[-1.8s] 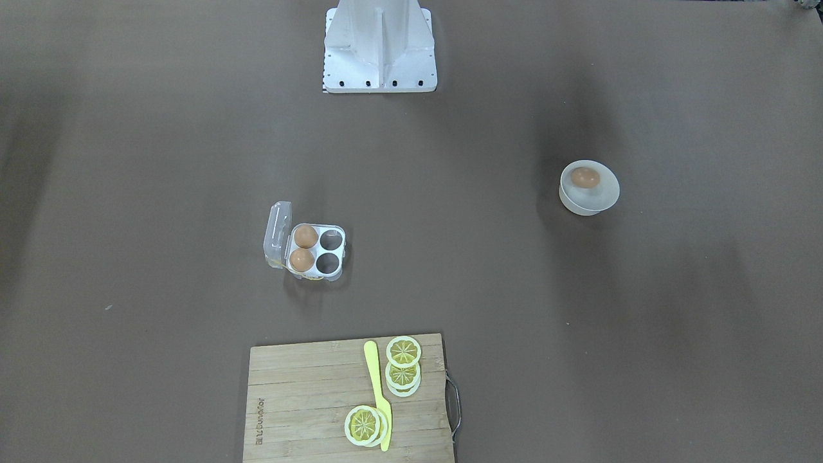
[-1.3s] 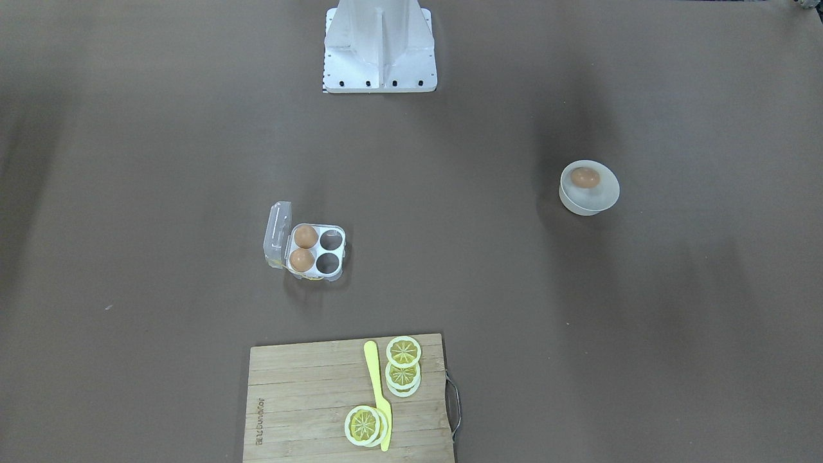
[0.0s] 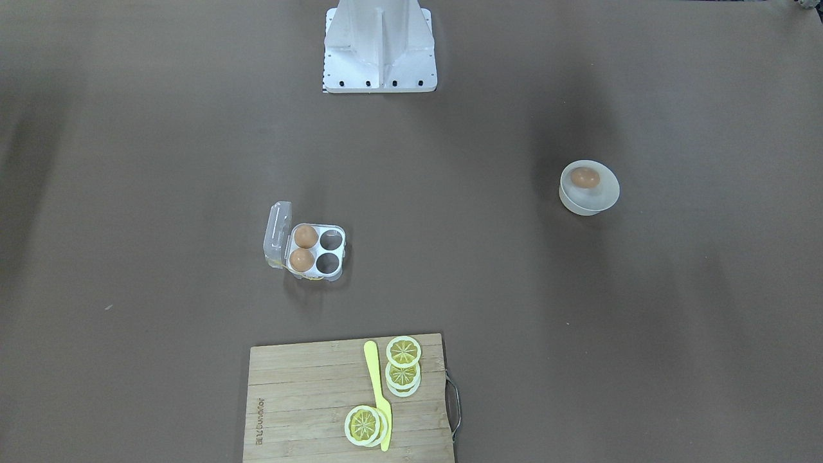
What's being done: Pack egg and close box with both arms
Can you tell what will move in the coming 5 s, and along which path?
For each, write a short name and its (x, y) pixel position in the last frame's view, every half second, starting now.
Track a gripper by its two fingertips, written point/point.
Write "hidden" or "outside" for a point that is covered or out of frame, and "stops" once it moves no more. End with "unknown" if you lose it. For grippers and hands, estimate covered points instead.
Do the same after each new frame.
robot's left gripper: outside outside (761, 151)/(726, 166) (651, 160)/(623, 184) (606, 167)/(587, 190) (600, 170)/(584, 192) (595, 169)/(579, 191) (593, 169)/(578, 191) (590, 171)/(575, 192) (587, 173)/(574, 192) (584, 175)/(573, 190)

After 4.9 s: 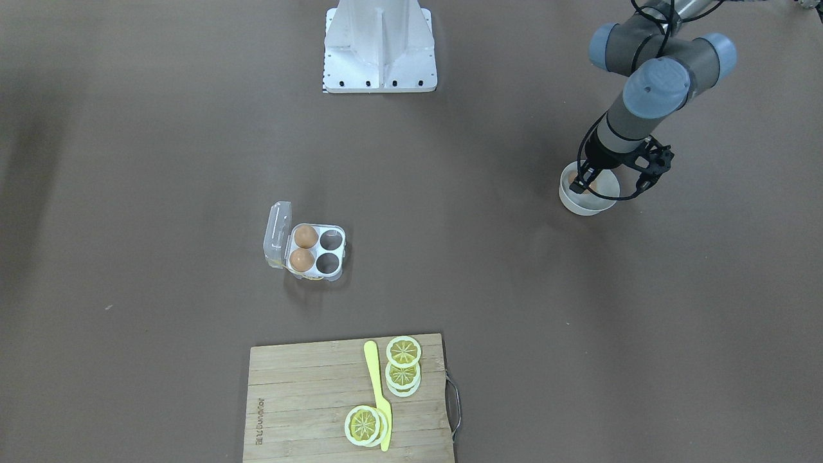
brown egg: (581, 181) (579, 178) (558, 183) (499, 204) (440, 225) (399, 233) (363, 237) (342, 233) (334, 226) (329, 224) (326, 225)
robot's left gripper: (585, 174)/(572, 190) (581, 173)/(570, 188) (584, 170)/(571, 184) (570, 190)/(551, 197) (462, 224)/(436, 219) (391, 249)/(366, 237) (366, 255)/(344, 241) (354, 240)/(332, 228) (347, 233)/(326, 221) (338, 232)/(318, 220) (336, 234)/(316, 222)

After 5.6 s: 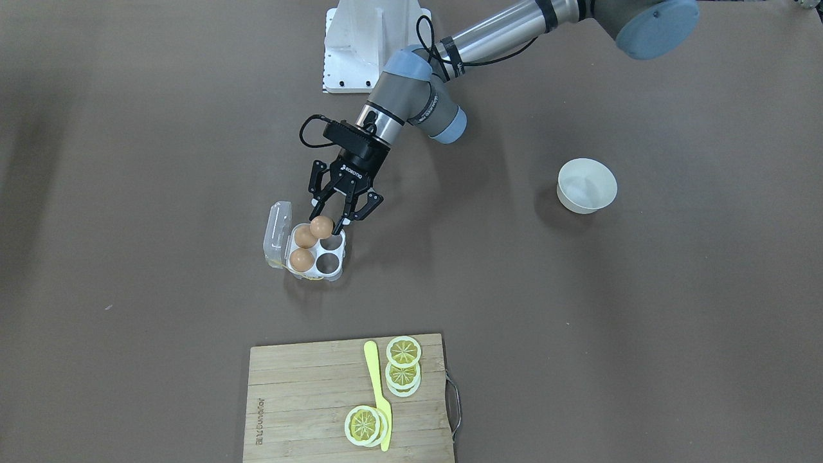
robot's left gripper: (332, 234)/(312, 222) (339, 234)/(305, 213) (341, 245)/(306, 224) (449, 273)/(449, 273) (645, 251)/(637, 251) (816, 211)/(767, 207) outside/(822, 173) outside stops
robot's right gripper: outside outside outside outside outside outside outside (117, 221)/(79, 224) (193, 221)/(193, 221) (235, 231)/(235, 231) (285, 239)/(285, 239)

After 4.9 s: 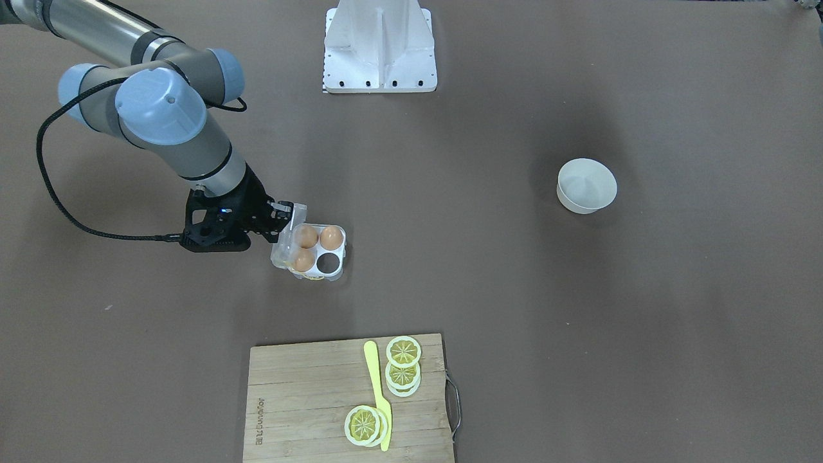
robot's right gripper: (275, 237)/(275, 237) (298, 243)/(298, 243) (202, 252)/(202, 252) (14, 247)/(14, 247) outside outside outside outside stops

